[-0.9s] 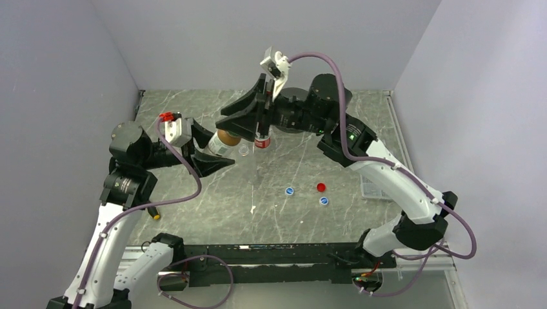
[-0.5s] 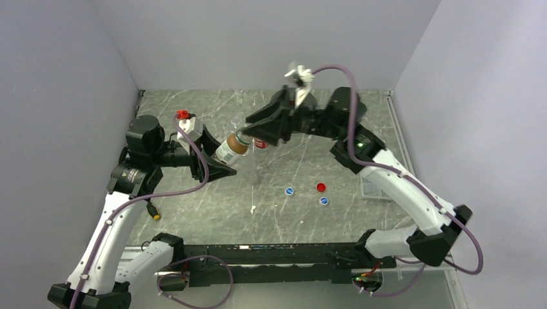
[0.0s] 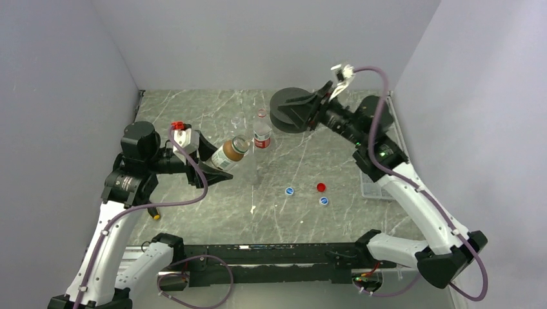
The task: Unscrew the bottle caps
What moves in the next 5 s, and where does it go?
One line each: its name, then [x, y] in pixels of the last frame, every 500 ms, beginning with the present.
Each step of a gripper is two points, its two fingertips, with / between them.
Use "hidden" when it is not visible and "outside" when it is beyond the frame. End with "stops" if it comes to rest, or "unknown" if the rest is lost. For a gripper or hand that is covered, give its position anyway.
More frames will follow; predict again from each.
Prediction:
robot's left gripper: [231, 159]/[232, 175] [230, 163]/[232, 179] [230, 163]/[232, 179] [230, 160]/[233, 175] [232, 156]/[235, 170] [231, 157]/[234, 172] [231, 158]/[234, 173] [224, 149]/[233, 174] [170, 136]/[199, 148] [158, 132]/[190, 138] [164, 131]/[195, 138]
robot's right gripper: [279, 105]/[286, 100] [295, 160]/[304, 160] [294, 177]/[303, 177] [282, 145]/[306, 146] [255, 128]/[271, 116] [220, 142]/[229, 134] [219, 143]/[229, 134] [217, 142]/[229, 133] [198, 155]/[208, 145] [209, 180]/[217, 170] [210, 176]/[221, 165]

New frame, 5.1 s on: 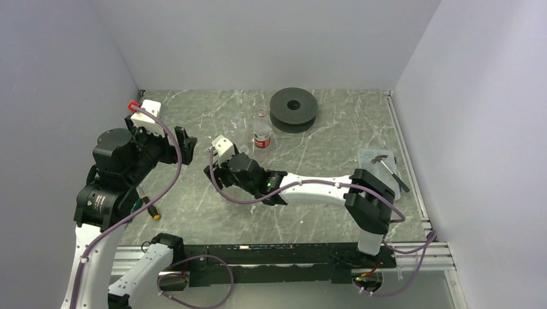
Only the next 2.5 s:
robot's left gripper: [166, 130]/[196, 138] [170, 130]/[200, 137] [181, 133]/[207, 138] [172, 141]/[195, 143] [180, 157]/[201, 158] [179, 155]/[200, 158]
robot's right gripper: [208, 175]/[222, 161] [206, 173]/[227, 153] [280, 119]/[307, 115] [363, 128]/[384, 142] [365, 146]/[388, 157] [357, 152]/[380, 160]

